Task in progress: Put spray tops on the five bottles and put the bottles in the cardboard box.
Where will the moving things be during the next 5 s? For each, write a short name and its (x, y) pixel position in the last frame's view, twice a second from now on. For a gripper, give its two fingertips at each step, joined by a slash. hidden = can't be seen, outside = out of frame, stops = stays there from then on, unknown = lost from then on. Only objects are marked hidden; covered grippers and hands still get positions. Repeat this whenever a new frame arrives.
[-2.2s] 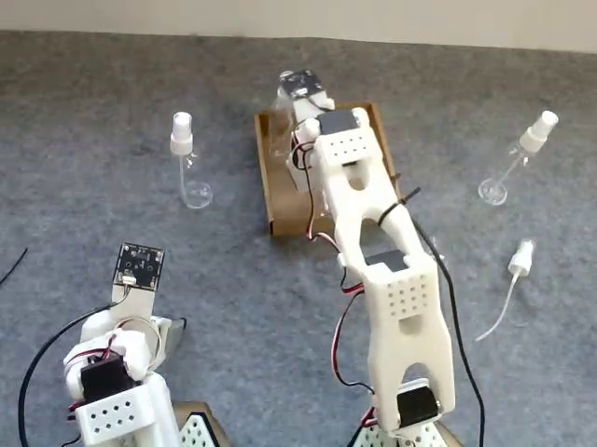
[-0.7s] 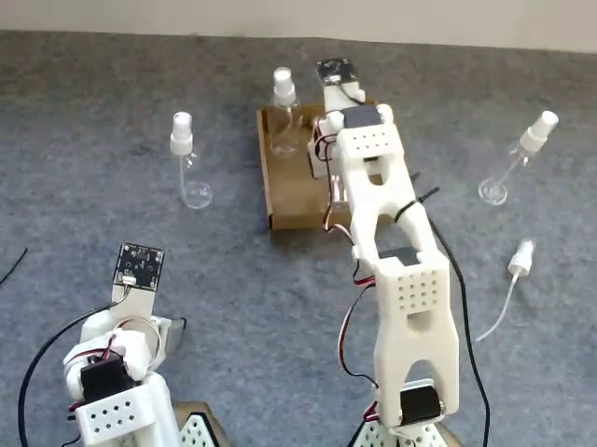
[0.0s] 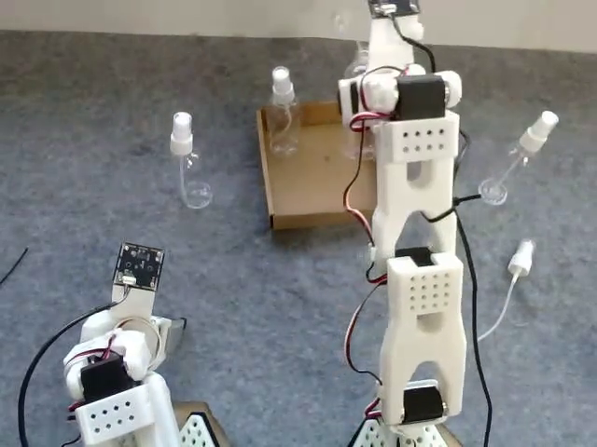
clear plastic bottle: (365, 107) (381, 145) (352, 210) (324, 274) (318, 287) stops
right gripper: (351, 102)/(380, 99) (368, 142)/(397, 138) (352, 188)/(386, 180) (337, 235)/(374, 222) (339, 185)/(375, 175) (346, 112)/(378, 105) (352, 97)/(376, 93) (358, 97)/(374, 94) (378, 92)/(391, 89) (400, 99)/(414, 97) (412, 194)/(425, 193)

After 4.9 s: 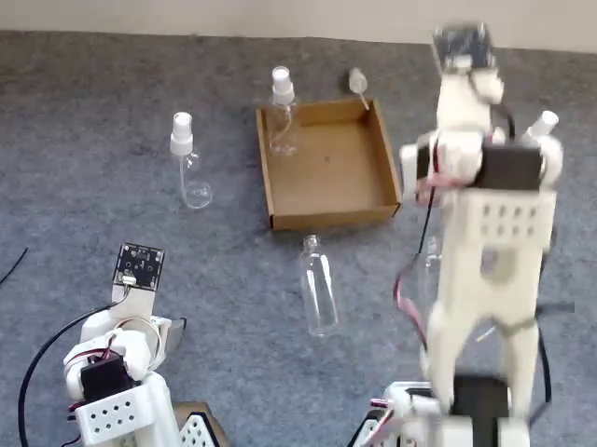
white spray top: (360, 88) (360, 88) (360, 88) (360, 88) (360, 88) hidden hidden hidden (565, 277) (496, 304) (500, 302)
right gripper: (419, 168)/(433, 167) (382, 300)/(396, 298) (378, 295)/(392, 294) (376, 309)/(389, 308) (376, 319)/(388, 318) stops

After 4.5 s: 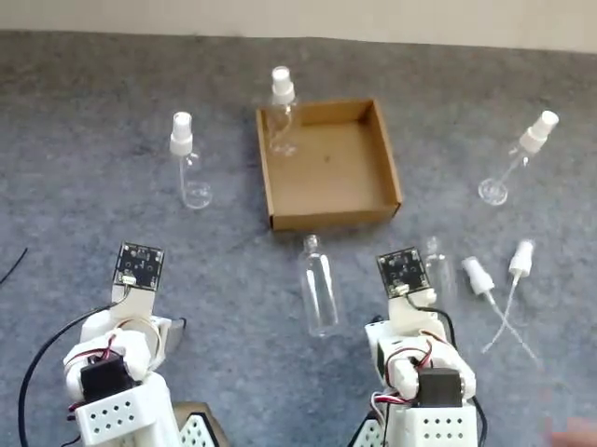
right gripper: (376, 319)/(388, 318) (376, 319)/(388, 318) (376, 319)/(388, 318) (376, 319)/(388, 318) (376, 319)/(388, 318) (376, 319)/(388, 318) (376, 319)/(388, 318) (385, 303)/(400, 302) (433, 220)/(459, 222) (475, 163)/(524, 170) (486, 166)/(555, 177)

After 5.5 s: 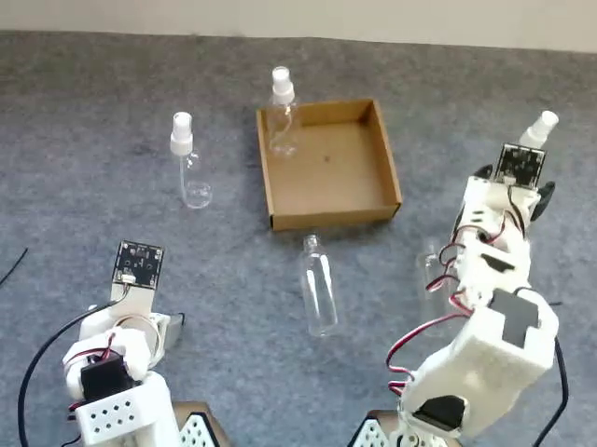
clear plastic bottle: hidden hidden hidden hidden (344, 82) (351, 83) (353, 88) (352, 102) (357, 108) (364, 106) (340, 139)
white spray top: (528, 146) (531, 144) (462, 109) (393, 73) (352, 53) (360, 55) (361, 61) (359, 75) (364, 80) (379, 76) (379, 104)
right gripper: (490, 167)/(552, 183) (496, 147)/(533, 159) (432, 119)/(468, 125) (367, 91)/(403, 91) (326, 72)/(362, 71) (335, 66)/(369, 70) (335, 71)/(370, 74) (334, 89)/(370, 91) (339, 95)/(378, 99) (341, 93)/(395, 103) (341, 106)/(399, 112)

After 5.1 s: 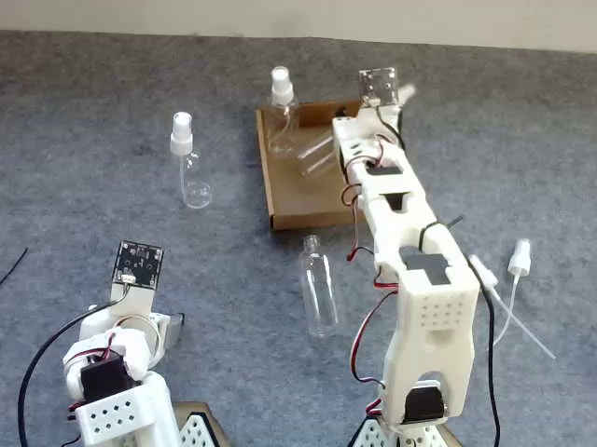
clear plastic bottle: (334, 147) (327, 160) (325, 166) stops
white spray top: (378, 112) hidden hidden (377, 104) (378, 105) (377, 103) (377, 102) (376, 101) (375, 99) (375, 100) (378, 111)
right gripper: (341, 109)/(399, 114) (352, 121)/(402, 124) (367, 105)/(410, 109) (375, 82)/(416, 91) (372, 88)/(417, 98) (385, 83)/(434, 89) (381, 89)/(436, 92) (376, 93)/(418, 95) (377, 89)/(394, 91) (377, 89)/(393, 92) (378, 101)/(393, 101)

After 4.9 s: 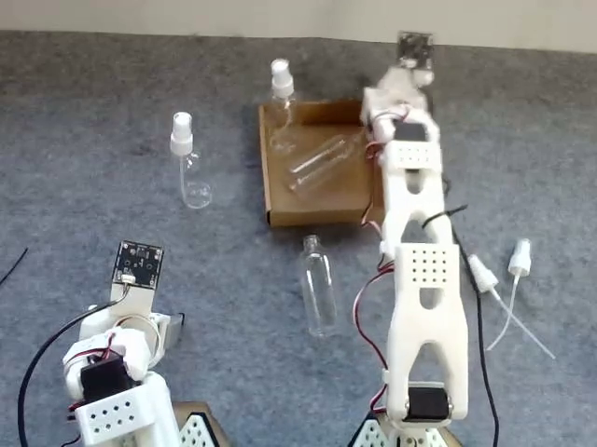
clear plastic bottle: (322, 161) (328, 191) (355, 178) (348, 178) (341, 178) hidden (392, 98) (449, 154) (421, 226) (387, 331) (371, 289)
white spray top: (375, 102) (392, 144) (508, 177) (509, 234) (510, 279) (510, 279) (510, 279) (510, 279) hidden hidden hidden
right gripper: (374, 96)/(389, 98) (392, 119)/(408, 115) (498, 170)/(514, 170) (418, 175)/(443, 167) (351, 181)/(383, 167) (331, 194)/(362, 179) (379, 144)/(407, 129) (454, 188)/(477, 169) (448, 248)/(453, 218) (431, 325)/(410, 298) (423, 284)/(375, 250)

